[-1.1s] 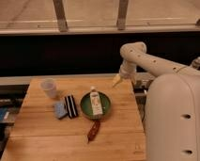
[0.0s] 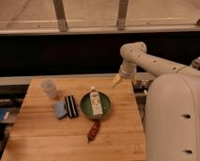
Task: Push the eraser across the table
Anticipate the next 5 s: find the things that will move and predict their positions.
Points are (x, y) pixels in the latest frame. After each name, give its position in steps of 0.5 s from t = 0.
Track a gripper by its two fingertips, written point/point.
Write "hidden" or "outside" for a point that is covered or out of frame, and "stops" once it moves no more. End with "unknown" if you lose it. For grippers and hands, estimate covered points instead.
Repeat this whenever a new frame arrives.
robot's right gripper: (114, 87)/(132, 85) (115, 88)/(130, 85) (120, 87)/(125, 86) (118, 83)/(119, 83) (100, 79)/(101, 79) (96, 79)/(97, 78) (92, 81)/(93, 81) (80, 88)/(81, 87) (80, 88)/(81, 88) (76, 94)/(77, 93) (76, 99)/(77, 99)

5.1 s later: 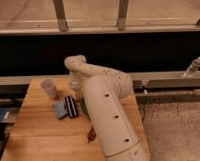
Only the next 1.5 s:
black and white striped eraser: (71, 107) (65, 112) (60, 117) (58, 119)
blue sponge: (61, 110) (55, 116) (49, 122) (47, 125)
robot's right gripper: (76, 100)/(77, 100) (72, 106)/(73, 106) (62, 113)/(63, 112) (57, 115)/(58, 115)

